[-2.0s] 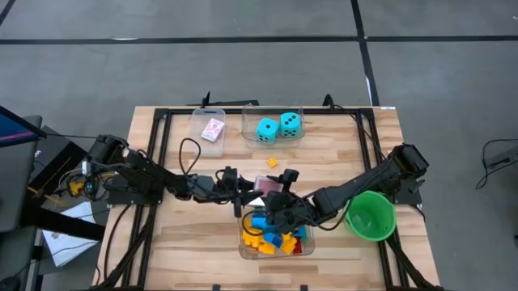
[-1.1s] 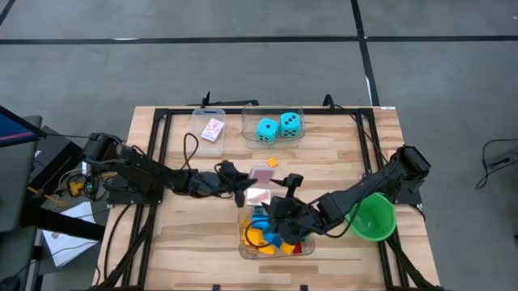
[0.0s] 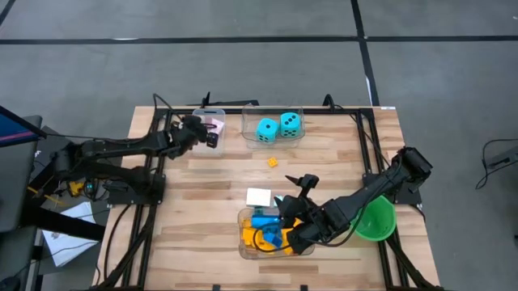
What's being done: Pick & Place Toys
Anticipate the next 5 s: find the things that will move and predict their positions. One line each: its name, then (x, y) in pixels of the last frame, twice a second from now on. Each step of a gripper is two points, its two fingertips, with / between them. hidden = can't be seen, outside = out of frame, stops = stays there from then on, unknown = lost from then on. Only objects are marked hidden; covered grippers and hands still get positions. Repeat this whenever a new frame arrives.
robot's left gripper: (203, 126)/(206, 127) (194, 124)/(197, 125) (198, 126)/(201, 126) (196, 124)/(200, 125) (194, 125)/(198, 126) (192, 128)/(195, 128) (193, 130)/(196, 131) (194, 126)/(200, 127) (198, 116)/(208, 119) (226, 139)/(229, 146) (225, 149)/(225, 161)
robot's right gripper: (275, 196)/(286, 176) (275, 196)/(286, 176) (275, 195)/(286, 175) (275, 195)/(286, 175) (275, 194)/(286, 175) (275, 194)/(286, 175) (275, 194)/(286, 174) (275, 195)/(285, 175) (276, 195)/(286, 175) (296, 184)/(310, 168) (295, 179)/(312, 165)

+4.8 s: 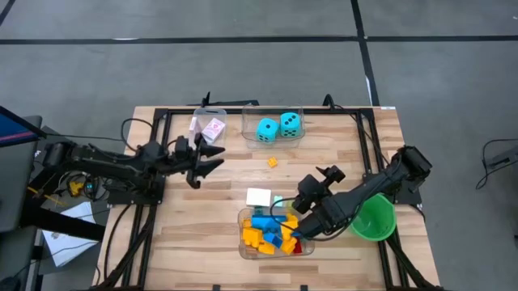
small yellow brick: (272, 162) hidden hidden hidden hidden hidden hidden (275, 194) (292, 229) (302, 237) (302, 239)
robot's right gripper: (299, 182)/(315, 167) (270, 174)/(285, 159) (266, 168)/(280, 156) (266, 166)/(281, 156) (266, 167)/(280, 157) (269, 167)/(276, 161) (268, 170)/(272, 166) (271, 194)/(273, 187) (294, 236)/(294, 227) (306, 244)/(305, 235) (306, 245)/(305, 235)

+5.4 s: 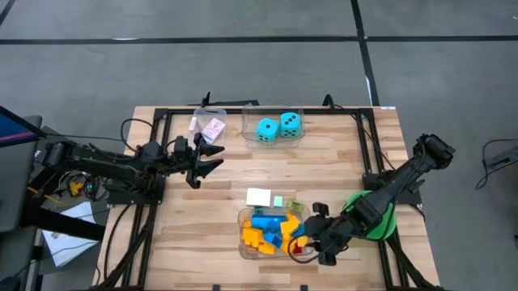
white and red card box: (258, 197) (258, 197) (258, 197) (258, 197) (258, 197) (258, 197) (248, 194) stops
robot's left gripper: (225, 149)/(224, 159) (225, 149)/(224, 159) (230, 160)/(230, 174) (242, 174)/(242, 190) (248, 186)/(248, 188) (248, 191)/(248, 191) (239, 193)/(239, 193) (227, 193)/(227, 193) (231, 181)/(232, 193) (242, 186)/(243, 205) (242, 186)/(244, 204)

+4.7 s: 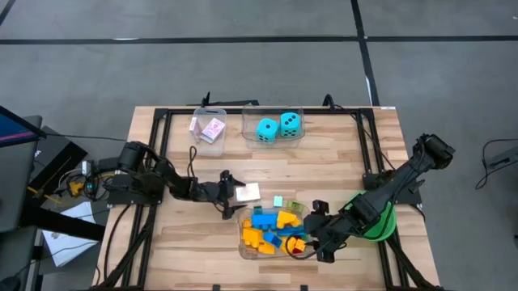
white and red card box: (248, 192) (247, 189) (257, 177) (257, 177) (256, 177) (245, 183) (228, 189) (220, 191) (220, 191) hidden hidden
robot's left gripper: (243, 186)/(245, 206) (241, 184)/(244, 202) (240, 182)/(243, 199) (248, 171)/(251, 187) (248, 168)/(251, 179) (239, 178)/(242, 189) (215, 181)/(218, 193) (221, 179)/(225, 193) (213, 168)/(227, 180) (214, 183)/(228, 195) (213, 186)/(227, 199)

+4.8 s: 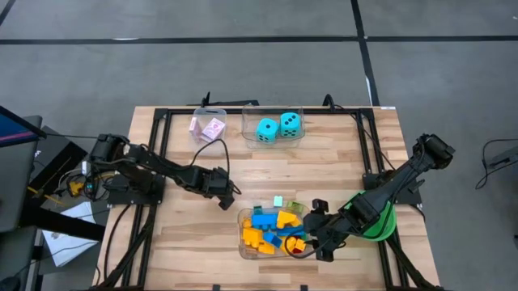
white and red card box: hidden hidden hidden (225, 163) (220, 152) (214, 141) stops
robot's left gripper: (214, 185)/(227, 198) (213, 186)/(226, 198) (216, 178)/(227, 189) (221, 158)/(233, 168) (207, 130)/(222, 137) (202, 122)/(218, 128) (204, 124)/(220, 130) (204, 125)/(220, 131) (204, 125)/(220, 132) (203, 125)/(220, 131) (207, 122)/(223, 130)
robot's right gripper: (305, 242)/(304, 228) (305, 242)/(304, 228) (305, 242)/(304, 228) (305, 242)/(304, 227) (305, 242)/(304, 227) (305, 242)/(305, 227) (305, 241)/(304, 226) (305, 241)/(304, 226) (304, 241)/(304, 226) (304, 241)/(304, 226) (300, 198)/(305, 184)

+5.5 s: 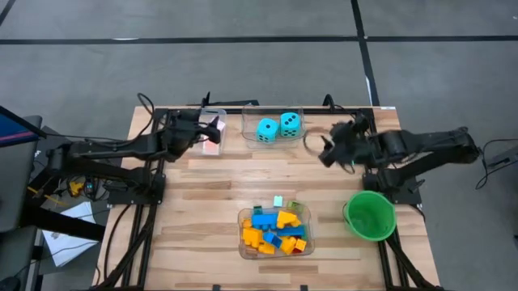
translucent lime green brick: (295, 207) (295, 207) (295, 207) (295, 207) (296, 203) (297, 198) (298, 192) (299, 188) (300, 183) (294, 193) (292, 212)
robot's left gripper: (202, 109)/(219, 116) (200, 102)/(217, 108) (206, 103)/(222, 109) (208, 104)/(223, 111) (209, 104)/(225, 111) (210, 105)/(226, 111) stops
robot's right gripper: (320, 136)/(331, 126) (315, 165)/(322, 158) (307, 198)/(312, 193) (300, 202)/(303, 196) (299, 208)/(302, 200) (298, 206)/(301, 197) (298, 199)/(301, 190) (299, 197)/(300, 191) (300, 188)/(301, 182) (298, 202)/(297, 195) (298, 222)/(296, 216)

